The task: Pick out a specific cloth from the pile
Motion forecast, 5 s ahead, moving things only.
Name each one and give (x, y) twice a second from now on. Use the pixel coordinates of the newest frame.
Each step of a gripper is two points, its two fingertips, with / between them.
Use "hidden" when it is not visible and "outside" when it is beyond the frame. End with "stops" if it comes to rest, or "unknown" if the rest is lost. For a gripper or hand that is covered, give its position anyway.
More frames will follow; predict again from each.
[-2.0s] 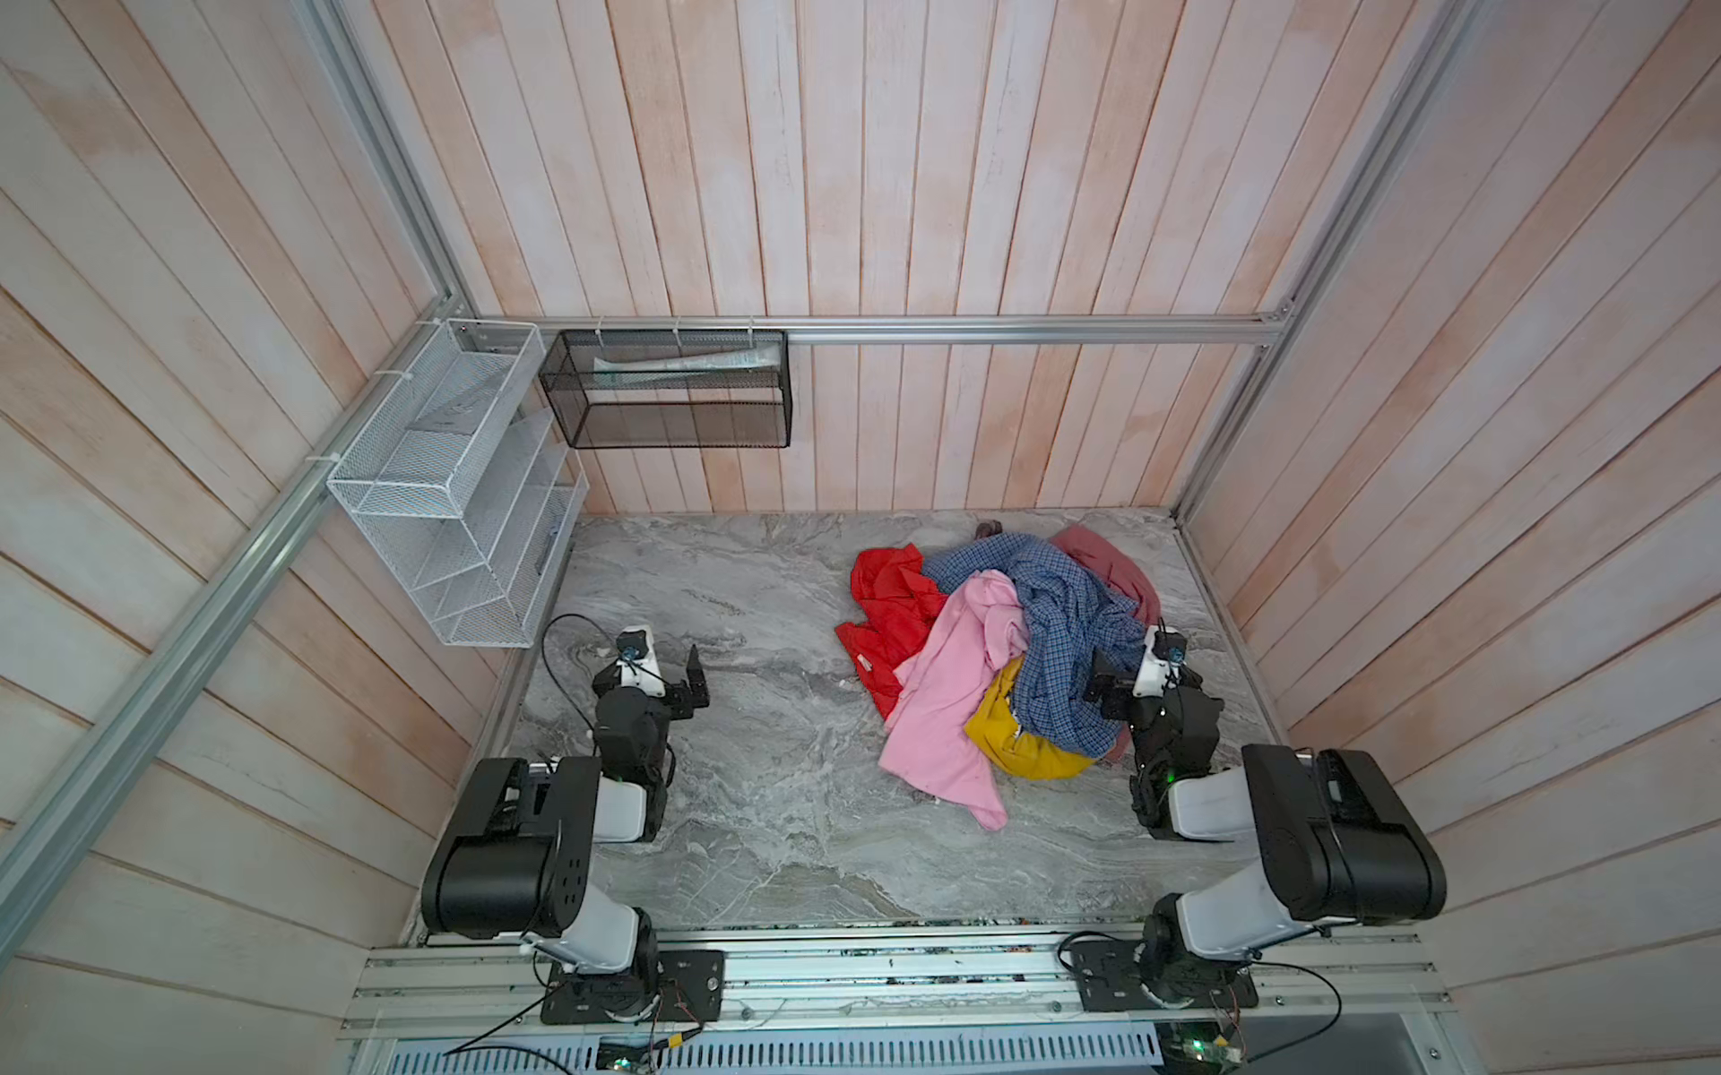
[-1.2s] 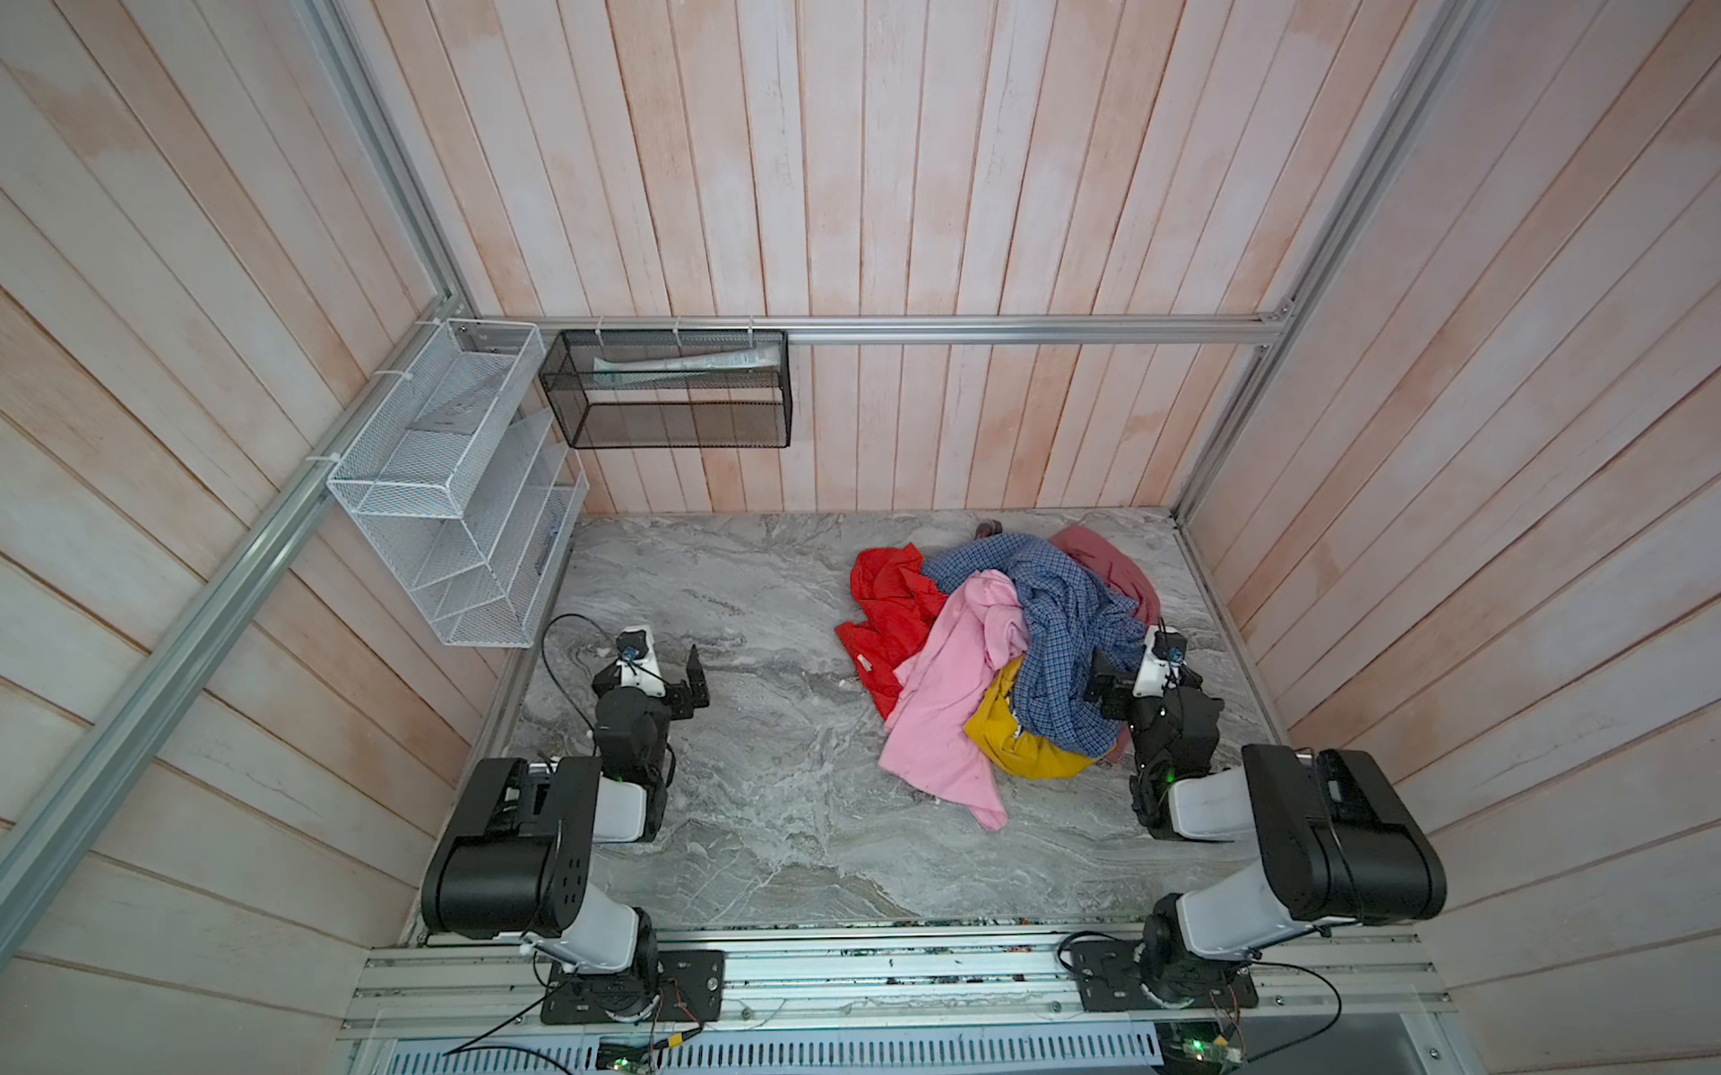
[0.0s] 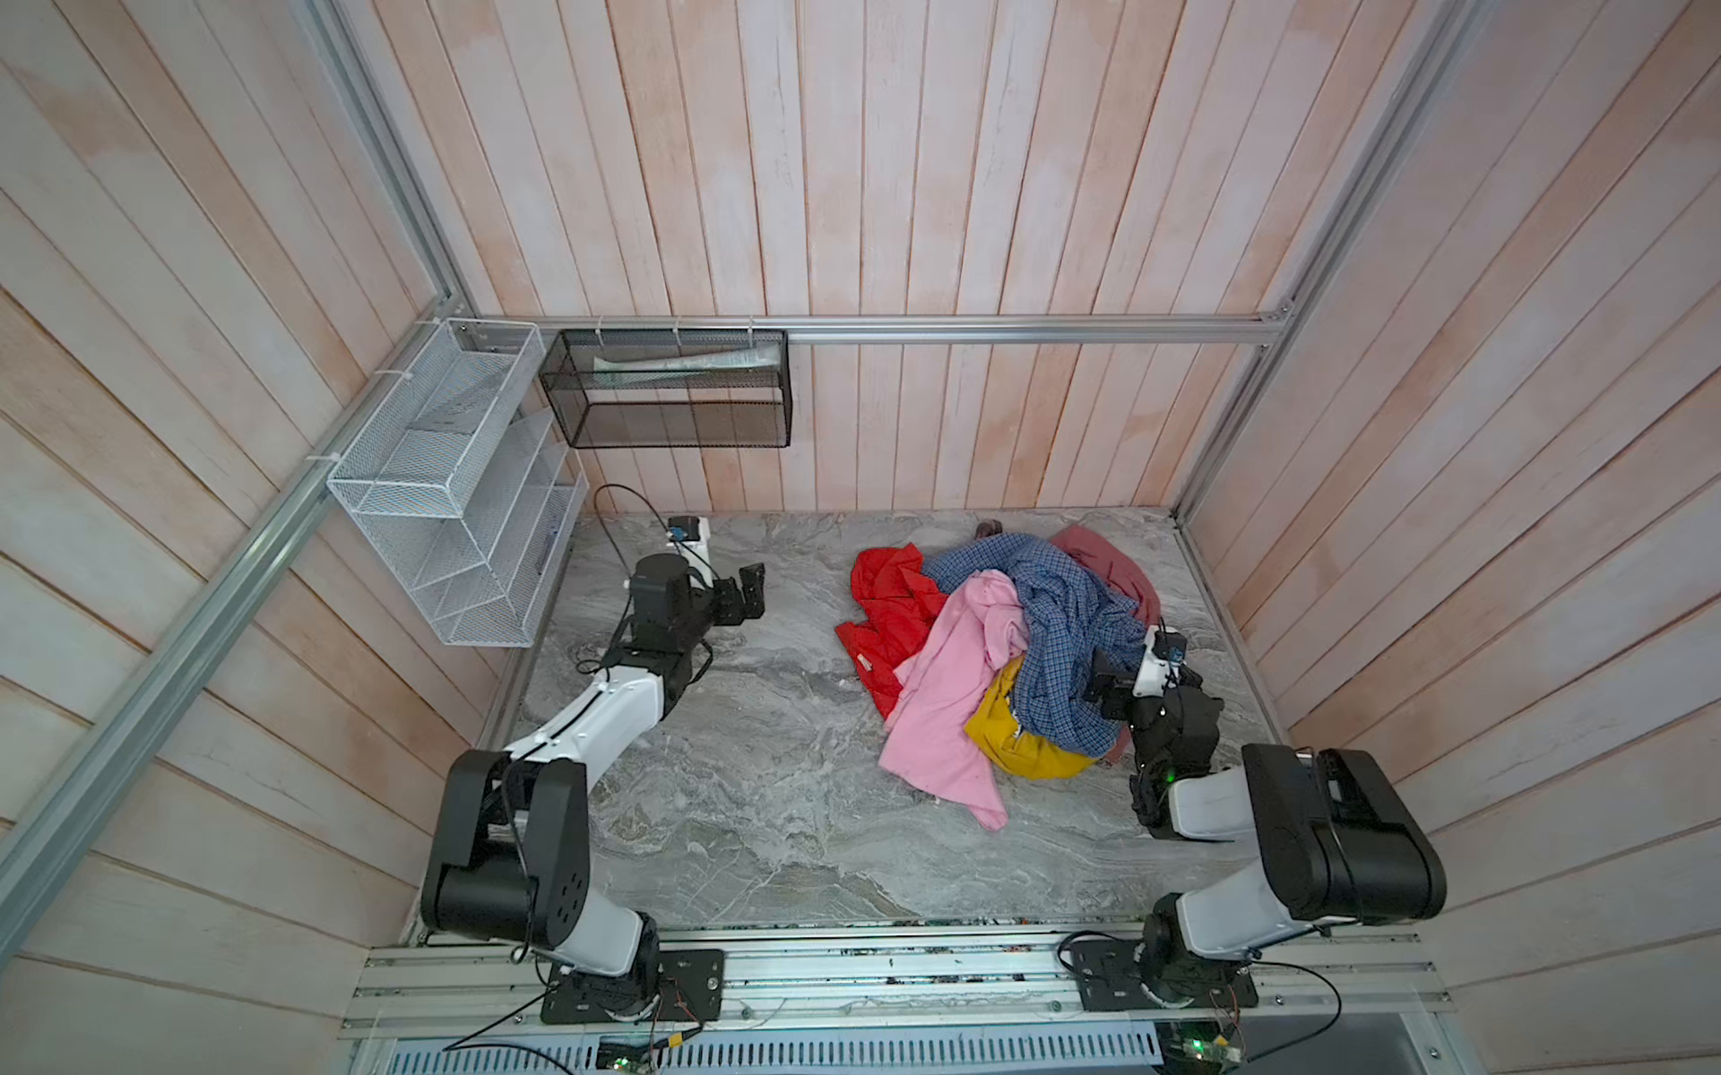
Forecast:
red cloth: (895, 623) (895, 623) (895, 623) (895, 623) (895, 623) (895, 623) (892, 620) (880, 604) (899, 592) (964, 574) (988, 557)
robot's left gripper: (703, 572)/(763, 569) (827, 607)/(879, 614) (847, 626)/(893, 628) (832, 644)/(878, 640) (751, 652)/(800, 634) (729, 662)/(779, 641) (726, 670)/(776, 650) (725, 666)/(775, 648) (724, 671)/(775, 652) (725, 668)/(775, 650) (745, 656)/(796, 644)
robot's right gripper: (1097, 651)/(1162, 657) (1117, 600)/(1184, 612) (1079, 567)/(1126, 578) (927, 555)/(968, 531) (853, 654)/(877, 616) (857, 667)/(873, 642) (862, 666)/(864, 665) (854, 605)/(856, 604) (898, 555)/(900, 553) (1039, 502)/(1042, 501) (1045, 460)/(1048, 459)

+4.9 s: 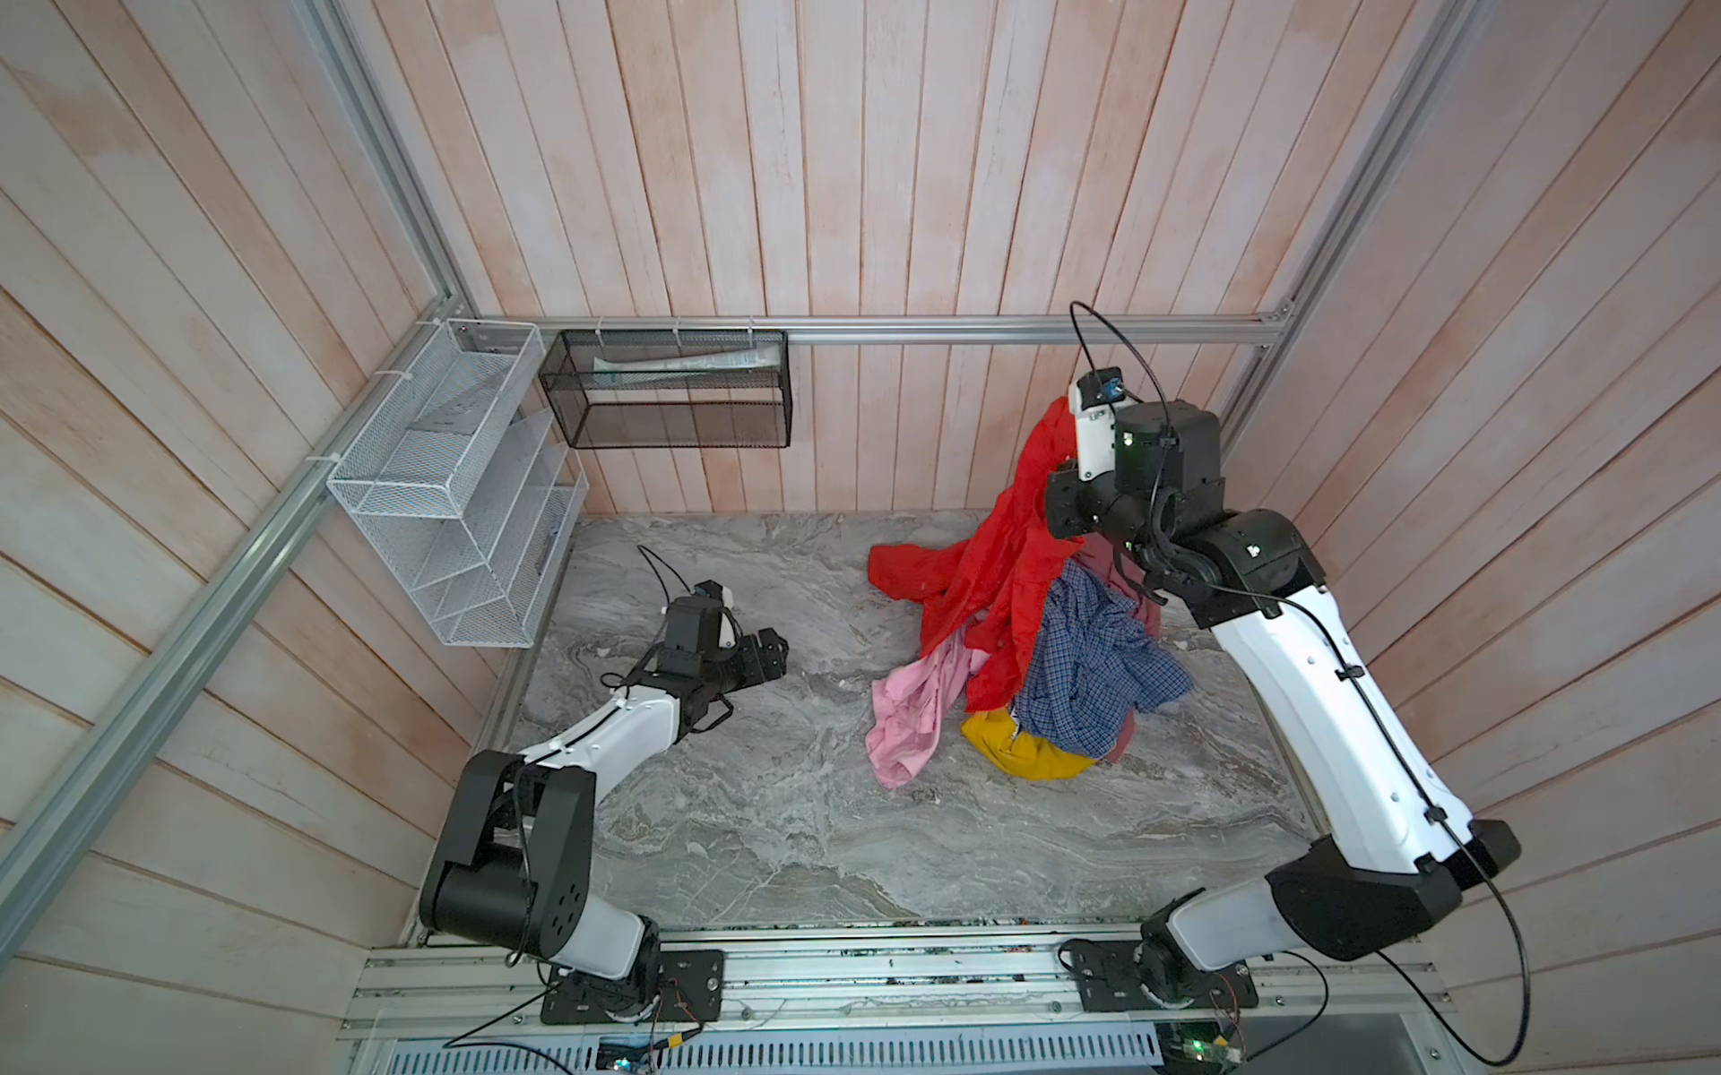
red cloth: (995, 562) (944, 529) (949, 524) (945, 536) (898, 497) (841, 509) (724, 474) (677, 498) (665, 510) (665, 534) (670, 599)
robot's left gripper: (737, 661)/(787, 647) (832, 534)/(881, 545) (929, 511)/(969, 538) (946, 500)/(947, 501) (885, 424)/(888, 425) (821, 391)/(825, 392) (704, 342)/(709, 343) (621, 363)/(626, 364) (623, 406)/(627, 405) (611, 424)/(614, 424) (620, 547)/(623, 546)
robot's right gripper: (1060, 468)/(1063, 467) (961, 423)/(964, 422) (935, 418)/(938, 417) (953, 462)/(956, 461) (951, 476)/(996, 469) (959, 493)/(1006, 485) (956, 514)/(1003, 507) (959, 512)/(1007, 506) (958, 515)/(1004, 511) (956, 517)/(998, 513) (947, 528)/(988, 524)

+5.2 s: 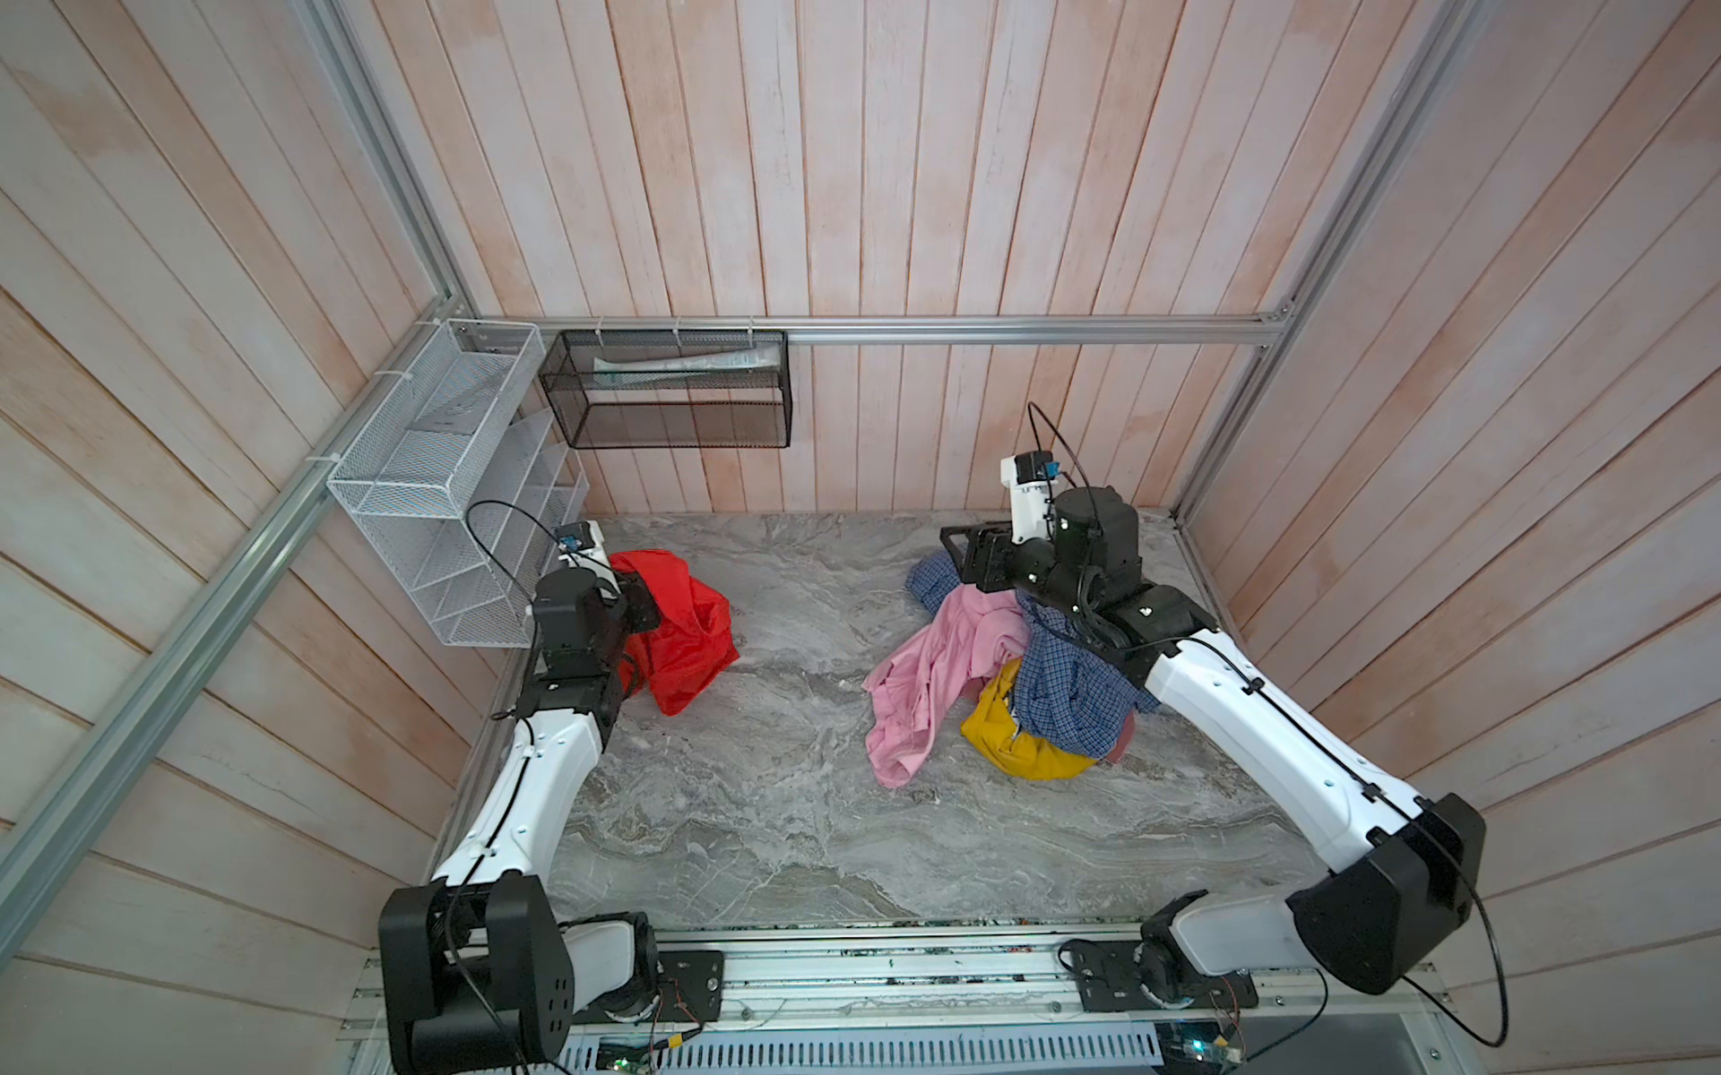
red cloth: (672, 626) (675, 658) (672, 674) (670, 671) (667, 670) (674, 669) (686, 662) (684, 627) (699, 600) stops
robot's left gripper: (626, 572)/(629, 571) (651, 619)/(654, 618) (651, 665)/(672, 658) (620, 624)/(682, 604) (619, 632)/(678, 619) (648, 658)/(704, 647) (682, 645)/(694, 643) (668, 607)/(675, 604) (692, 574)/(699, 572) (694, 570)/(718, 565) (663, 536)/(716, 526)
robot's right gripper: (943, 532)/(982, 528) (941, 534)/(980, 530) (941, 536)/(980, 531) (940, 535)/(980, 531) (944, 536)/(986, 532) (947, 536)/(988, 532) (948, 536)/(990, 532) (974, 544)/(1016, 543) (981, 549)/(1024, 549) (979, 551)/(1021, 551) (985, 562)/(1034, 559)

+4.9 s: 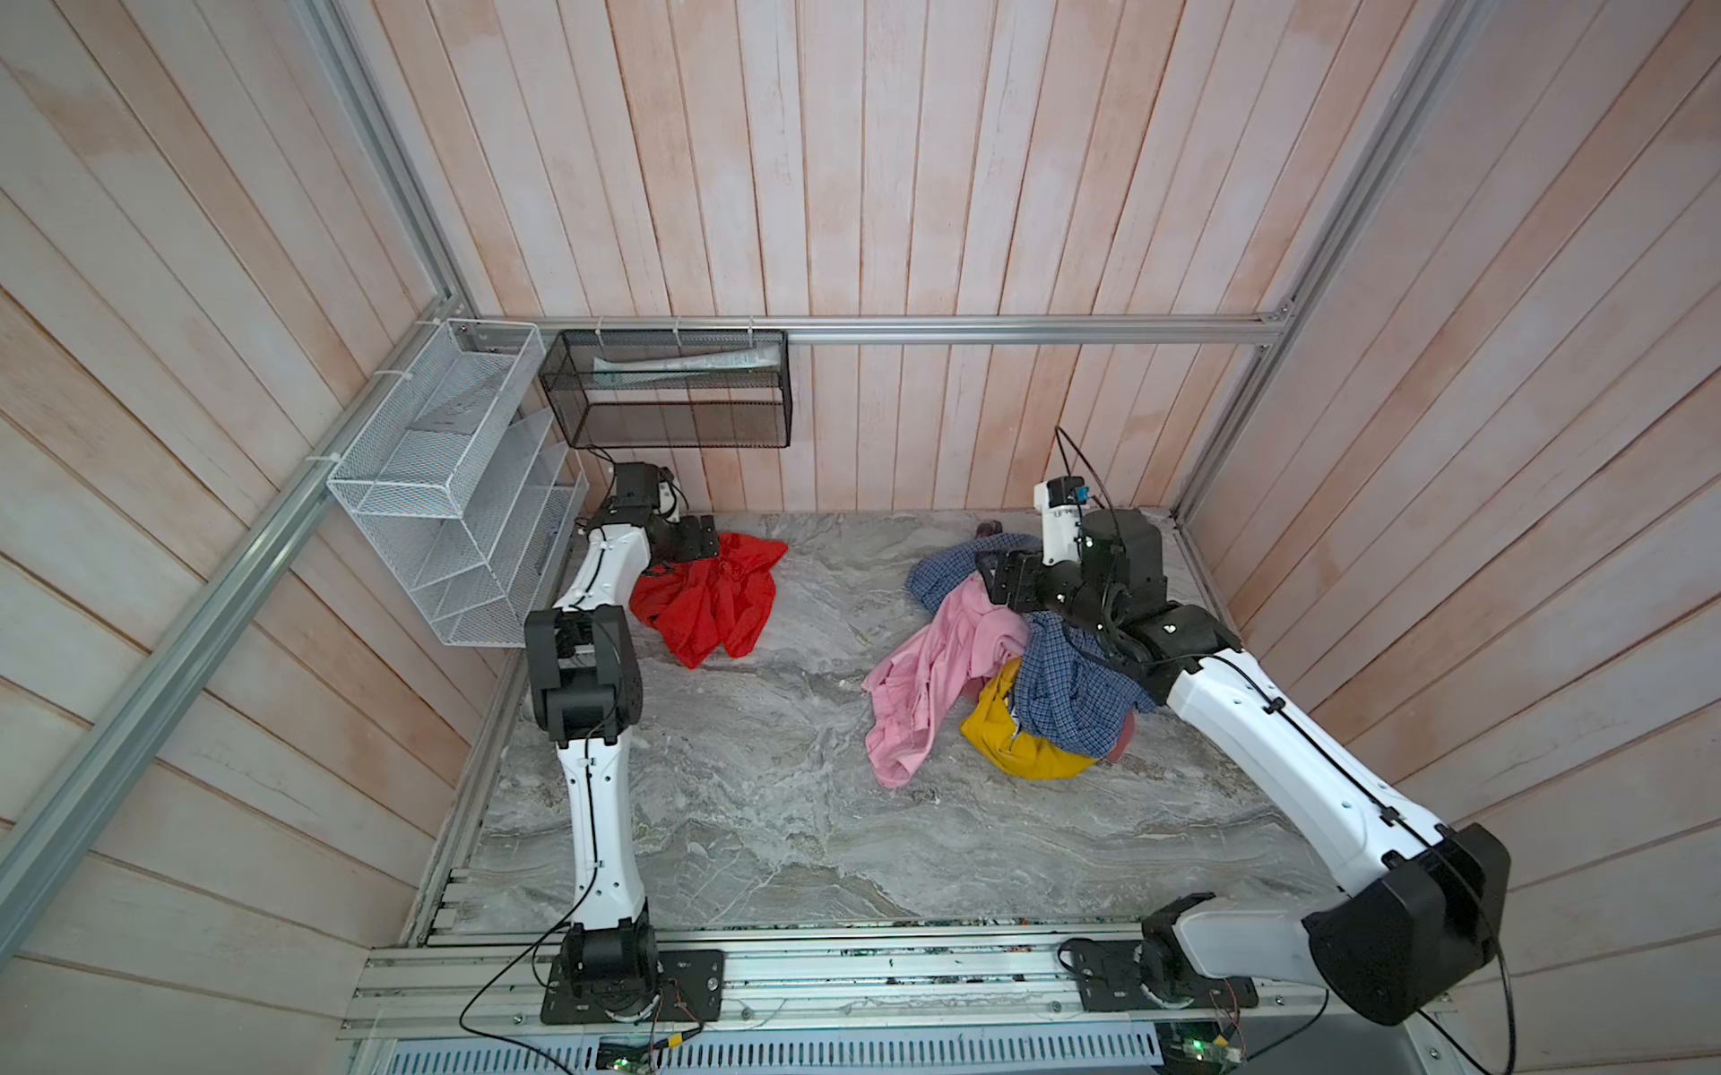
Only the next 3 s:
robot's left gripper: (669, 549)/(719, 540) (636, 522)/(697, 511) (623, 656)/(688, 637) (610, 691)/(675, 671) (604, 675)/(670, 656) (617, 661)/(683, 648) (618, 659)/(684, 648)
robot's right gripper: (978, 555)/(1026, 554) (1043, 591)/(1103, 585) (1093, 662)/(1154, 665) (1132, 683)/(1193, 696) (1113, 657)/(1168, 664) (1095, 648)/(1160, 654) (1097, 649)/(1162, 655)

